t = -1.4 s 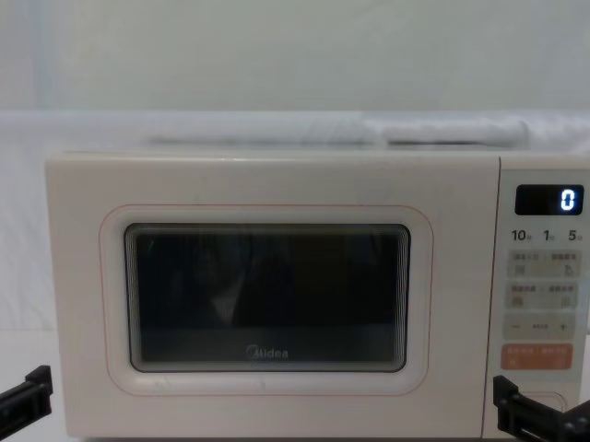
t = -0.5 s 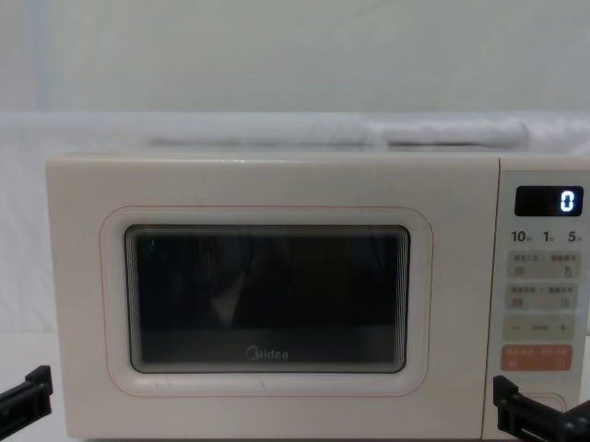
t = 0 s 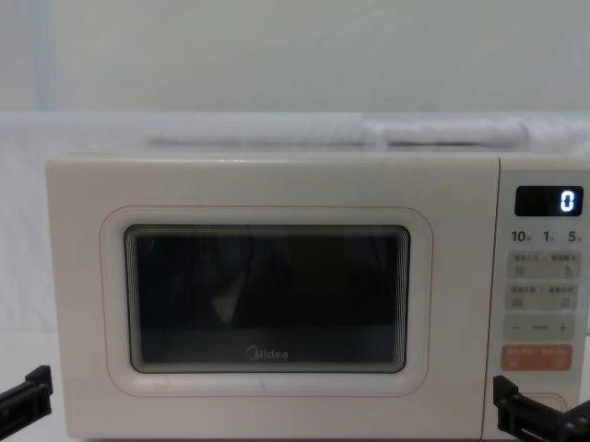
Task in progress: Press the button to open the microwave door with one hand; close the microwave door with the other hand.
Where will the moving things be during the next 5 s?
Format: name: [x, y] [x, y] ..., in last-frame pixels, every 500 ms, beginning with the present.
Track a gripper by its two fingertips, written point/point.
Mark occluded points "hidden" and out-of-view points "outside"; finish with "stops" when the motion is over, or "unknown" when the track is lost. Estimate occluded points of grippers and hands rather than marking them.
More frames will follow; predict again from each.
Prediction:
robot's right gripper: [502, 372]/outside [512, 369]/[581, 358] [535, 367]/[563, 362] [552, 368]/[555, 367] [552, 368]/[555, 367] [551, 370]/[554, 369] [572, 382]/[575, 382] [564, 397]/[566, 397] [549, 411]/[551, 411] [544, 404]/[546, 404] [532, 401]/[535, 401]

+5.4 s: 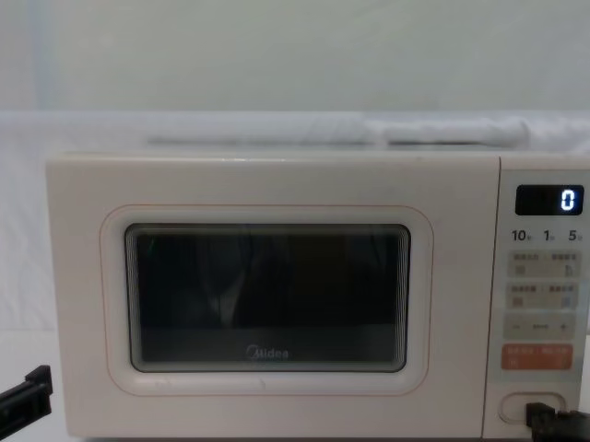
cream microwave door with window: [273, 297] [273, 297] [273, 297] [271, 298] [262, 312] [193, 344] [94, 360] [63, 359] [39, 357] stops
robot's right gripper: [532, 401]/[534, 401] [536, 396]/[538, 396] [538, 389]/[541, 389] [530, 390]/[533, 390] [519, 388]/[521, 388] [520, 383]/[523, 383] [530, 394]/[532, 394] [535, 400]/[538, 400] [531, 368]/[534, 368] outside outside

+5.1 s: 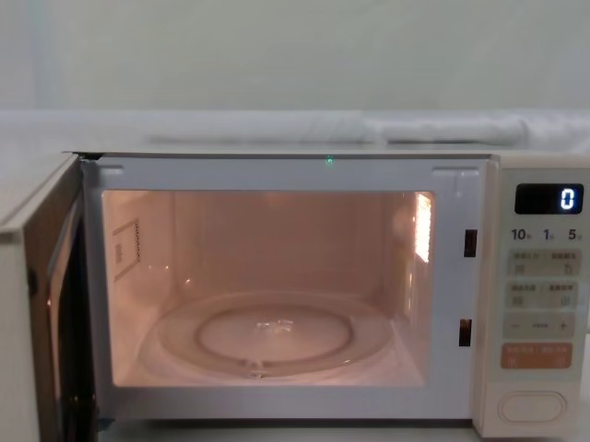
robot's left gripper: outside/[41, 384] outside/[41, 384] outside/[41, 384] outside/[41, 384] outside/[41, 384] outside/[41, 384] outside/[39, 384] outside/[15, 384] outside outside outside

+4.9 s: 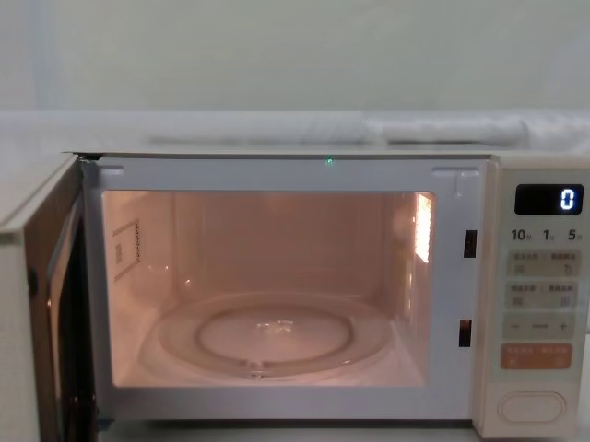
cream microwave door with window: [39, 357] [46, 358] [82, 362] [151, 357] [251, 338] [276, 319] [278, 309] [278, 305] [277, 302] stops
robot's left gripper: outside outside outside [127, 240]/[129, 240] [300, 242]/[303, 243] [379, 233]/[382, 233] [410, 223]/[413, 224] [463, 203]/[466, 204] [489, 187]/[491, 188] [479, 180]/[481, 181] [470, 189]/[472, 189]

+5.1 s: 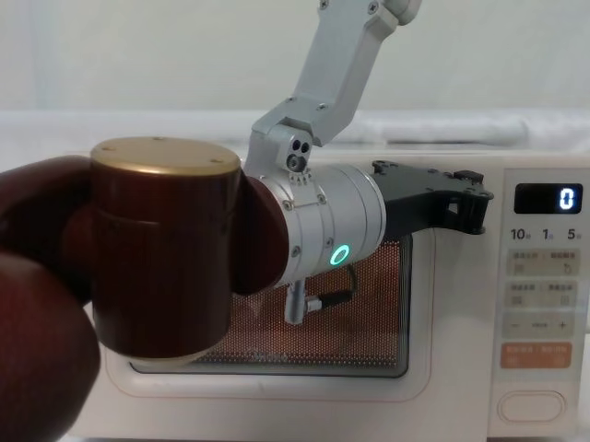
robot's left gripper: [469, 189]/[472, 190] [463, 190]/[465, 191] [454, 194]/[457, 194] [495, 182]/[498, 183] [474, 216]/[476, 216] [303, 293]/[306, 294] [78, 326]/[81, 326] outside outside outside outside

